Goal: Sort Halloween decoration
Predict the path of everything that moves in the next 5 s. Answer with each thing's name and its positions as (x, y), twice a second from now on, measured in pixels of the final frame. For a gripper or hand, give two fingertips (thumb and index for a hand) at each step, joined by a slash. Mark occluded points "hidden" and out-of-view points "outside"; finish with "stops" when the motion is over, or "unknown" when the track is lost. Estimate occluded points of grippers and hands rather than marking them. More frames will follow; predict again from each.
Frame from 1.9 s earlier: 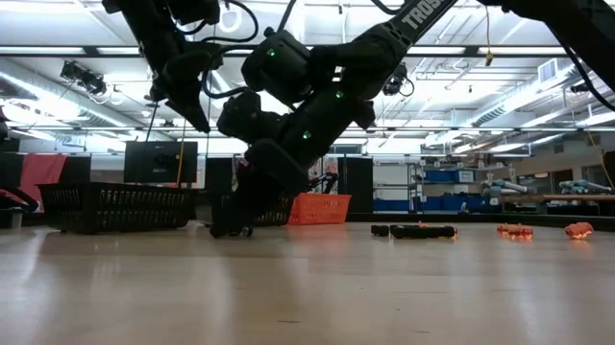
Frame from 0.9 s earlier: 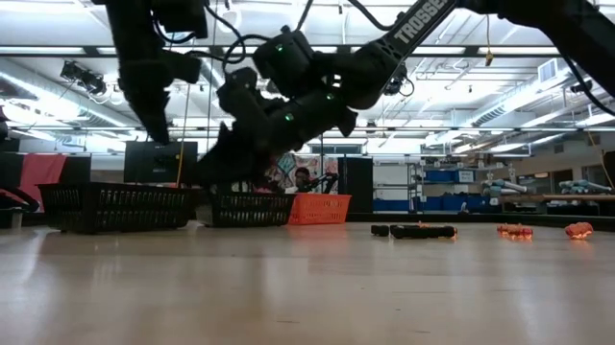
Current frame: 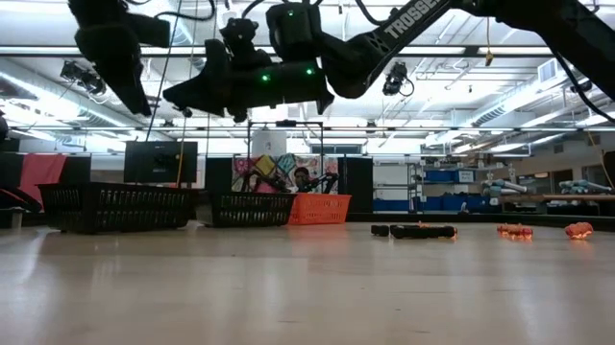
small black decoration: (167, 96) (134, 110) (126, 137) hidden hidden hidden hidden hidden hidden hidden hidden
robot's left gripper: (138, 115)/(138, 115) (139, 88)/(139, 88) (131, 86)/(131, 86) (136, 84)/(136, 84) (163, 71)/(163, 71) (202, 82)/(202, 82) (227, 94)/(227, 94) (229, 92)/(229, 92) (226, 95)/(226, 95) (222, 97)/(222, 97) (222, 98)/(222, 98)
robot's right gripper: (168, 93)/(170, 95) (133, 108)/(136, 110) (126, 133)/(132, 136) (152, 119)/(160, 124) (266, 140)/(269, 147) (383, 172)/(378, 178) (424, 197)/(418, 200) (430, 224)/(418, 221) (427, 236)/(415, 233) (426, 239)/(419, 238) (393, 219)/(388, 218)

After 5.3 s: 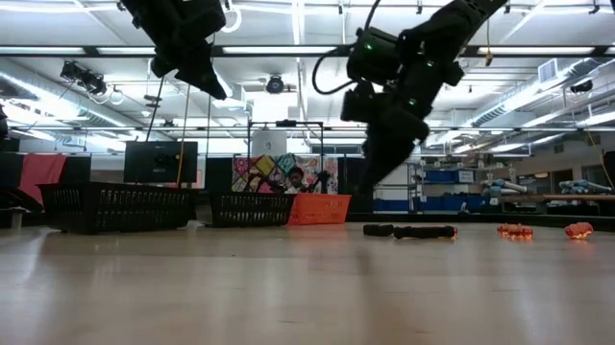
small orange decoration: (362, 189) (328, 157) (301, 131) (303, 137) (297, 160) (291, 186) (296, 195) hidden hidden hidden hidden
robot's left gripper: (222, 98)/(222, 98) (222, 98)/(222, 98) (223, 98)/(223, 98) (223, 98)/(223, 98) (224, 97)/(224, 97) (224, 96)/(224, 96) (224, 96)/(224, 96) (225, 96)/(225, 96) (234, 92)/(234, 92) stops
robot's right gripper: (361, 193)/(360, 194) (319, 157)/(320, 159) (298, 128)/(301, 130) (304, 134)/(308, 136) (292, 160)/(296, 161) (291, 190)/(295, 190) (292, 192)/(300, 192) (302, 150)/(308, 151) (356, 150)/(357, 157) (448, 163)/(444, 170) (501, 204)/(499, 205)

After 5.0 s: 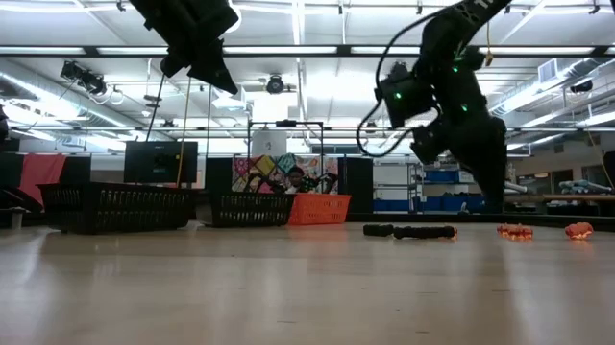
small orange decoration: (507, 229) (507, 229) (506, 229) (495, 229) (420, 193) (336, 140) (304, 132) (298, 144) hidden hidden hidden
robot's right gripper: (501, 204)/(499, 205) (521, 225)/(517, 225) (514, 242)/(508, 237) (506, 239)/(503, 236) (433, 208)/(433, 207) (322, 134)/(326, 135) (306, 122)/(309, 123) (290, 173)/(294, 173) (298, 191)/(304, 189) (306, 171)/(315, 167) (326, 158)/(333, 161)

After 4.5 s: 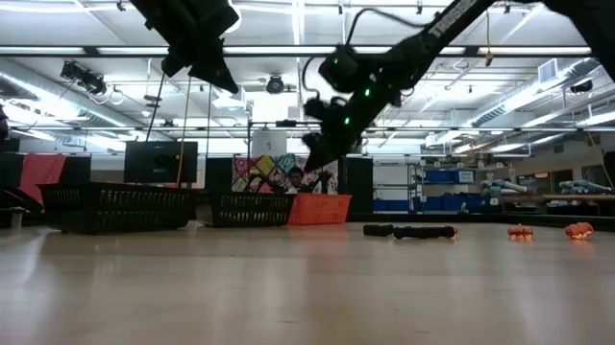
small black decoration: (375, 230) (375, 230) (375, 230) (375, 230) (374, 230) (373, 231) (372, 226) (368, 224) (363, 224) stops
robot's right gripper: (306, 171)/(315, 167) (326, 158)/(333, 161) (337, 161)/(344, 168) (359, 206)/(368, 209) (373, 229)/(377, 226) (378, 245)/(380, 242) (376, 232)/(377, 231) (359, 169)/(361, 171) (363, 176)/(364, 178) (384, 211)/(392, 213) (393, 228)/(402, 227)

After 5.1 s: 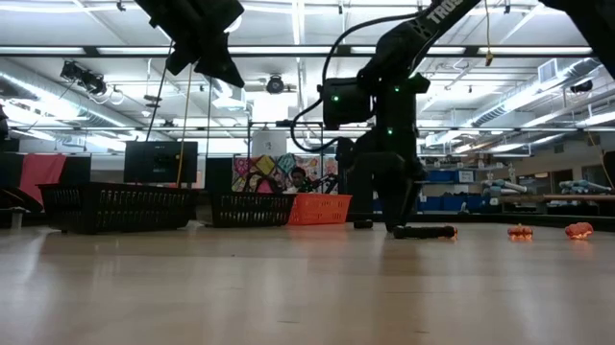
small black decoration: (396, 226) (399, 227) (410, 227) (415, 227) (415, 227) (416, 227) (409, 217) (400, 204) (366, 183) (326, 160) (293, 139)
robot's right gripper: (395, 234)/(402, 232) (396, 238)/(397, 236) (395, 230)/(395, 230) (408, 214)/(410, 214) (418, 227)/(421, 226) (420, 238)/(418, 234) (418, 233)/(417, 233) (400, 204)/(400, 205) (345, 185)/(346, 186) (312, 163)/(314, 164) (287, 126)/(289, 128)

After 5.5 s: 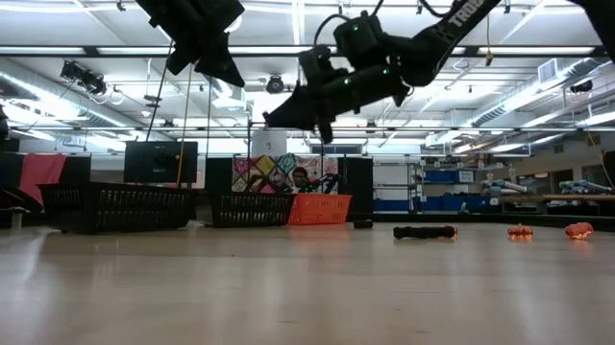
small black decoration: (268, 118) (217, 134) (171, 138) hidden hidden hidden hidden hidden hidden hidden hidden
human hand on the right: outside outside outside outside outside outside outside (331, 202)/(337, 209) (360, 206)/(367, 213) (388, 210)/(397, 217) (404, 212)/(412, 219)
robot's right gripper: (266, 118)/(268, 121) (217, 130)/(219, 134) (163, 146)/(166, 149) (149, 155)/(158, 162) (183, 175)/(191, 180) (252, 183)/(256, 186) (334, 162)/(338, 164) (372, 181)/(376, 183) (364, 191)/(370, 194) (352, 206)/(360, 208) (360, 218)/(360, 215)

